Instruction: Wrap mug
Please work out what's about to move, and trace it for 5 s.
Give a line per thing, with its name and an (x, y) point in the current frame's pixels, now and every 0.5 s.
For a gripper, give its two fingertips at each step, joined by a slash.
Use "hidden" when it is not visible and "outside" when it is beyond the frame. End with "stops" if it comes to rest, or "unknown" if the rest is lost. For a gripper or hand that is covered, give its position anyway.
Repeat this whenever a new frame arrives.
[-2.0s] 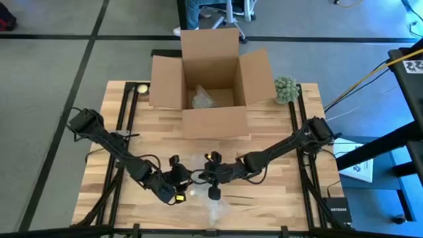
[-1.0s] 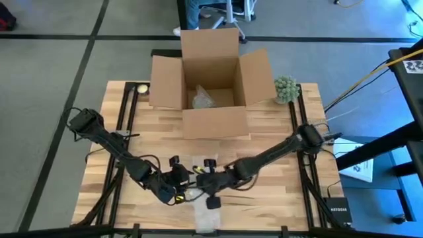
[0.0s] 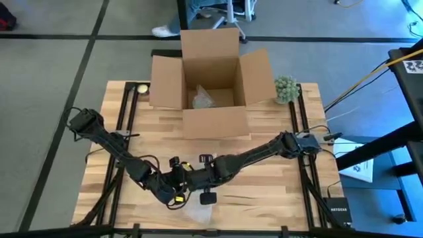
right gripper: (181, 185)/(182, 180) (189, 194)/(189, 185) (184, 186)/(184, 180) (187, 187)/(187, 181) (187, 182)/(187, 176) (184, 187)/(184, 181) (185, 188)/(185, 182) (185, 184)/(185, 179) (185, 184)/(185, 178) (187, 186)/(187, 180) (188, 186)/(188, 180)

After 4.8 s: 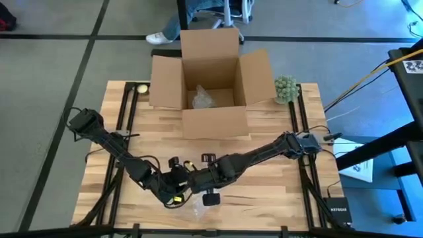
clear bubble wrap sheet: (200, 187) (198, 182) (196, 180) (195, 179) stops

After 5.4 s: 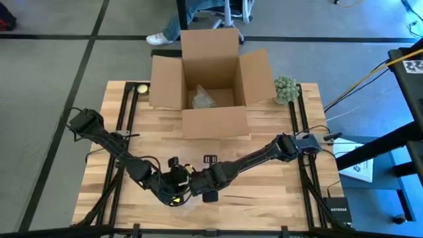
clear bubble wrap sheet: (194, 180) (201, 188) (203, 189) (206, 190) (206, 190) (206, 190) (206, 190) (204, 190) (192, 192) (194, 195) (196, 198)
white mug: hidden hidden hidden (210, 184) (210, 184) (210, 184) (210, 184) (210, 184) (203, 187) (202, 189) (200, 191)
left gripper: (194, 182)/(192, 178) (193, 182)/(192, 178) (184, 183)/(182, 176) (173, 183)/(172, 175) (158, 184)/(157, 175) (159, 184)/(157, 175) (165, 183)/(163, 175) (180, 186)/(174, 177) (194, 184)/(187, 178) (198, 181)/(193, 177) (202, 178)/(199, 176)
right gripper: (188, 186)/(188, 180) (187, 187)/(187, 182) (201, 190)/(201, 182) (214, 193)/(215, 182) (224, 194)/(228, 181) (231, 192)/(236, 174) (231, 192)/(235, 174) (217, 196)/(220, 185) (203, 193)/(204, 183) (200, 194)/(202, 184) (197, 194)/(199, 186)

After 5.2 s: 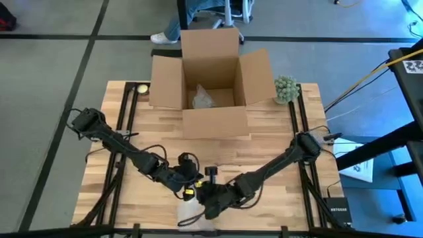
clear bubble wrap sheet: (196, 199) (195, 197) (194, 196) (194, 196) (196, 196) (198, 196) (200, 190) (200, 189) (202, 195) (204, 200) (205, 200)
left gripper: (204, 177)/(202, 175) (194, 180)/(193, 177) (184, 182)/(184, 178) (181, 187)/(179, 176) (188, 189)/(186, 176) (197, 186)/(196, 181) (198, 184)/(196, 180) (180, 174)/(179, 166) (186, 182)/(184, 172) (192, 189)/(188, 178) (195, 189)/(192, 181)

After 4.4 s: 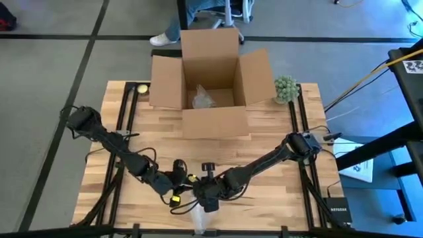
left gripper: (192, 188)/(188, 177) (194, 189)/(191, 181) (197, 190)/(195, 184) (198, 190)/(196, 186) (198, 190)/(197, 186) (199, 191)/(198, 187) (199, 192)/(198, 187) (199, 191)/(198, 187) (199, 191)/(198, 187) (196, 199)/(196, 191) (201, 194)/(200, 188)

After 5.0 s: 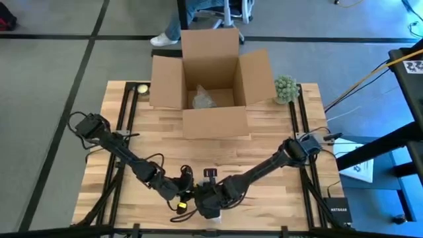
clear bubble wrap sheet: (209, 200) (209, 199) (209, 197) (209, 196) (210, 194) (211, 194) (210, 192) (211, 190) (212, 189) stops
right gripper: (196, 195)/(197, 187) (198, 200)/(201, 191) (201, 204)/(204, 195) (202, 203)/(205, 195) (200, 198)/(202, 190) (201, 198)/(202, 190) (203, 190)/(205, 182) (199, 190)/(200, 183) (194, 190)/(195, 183) stops

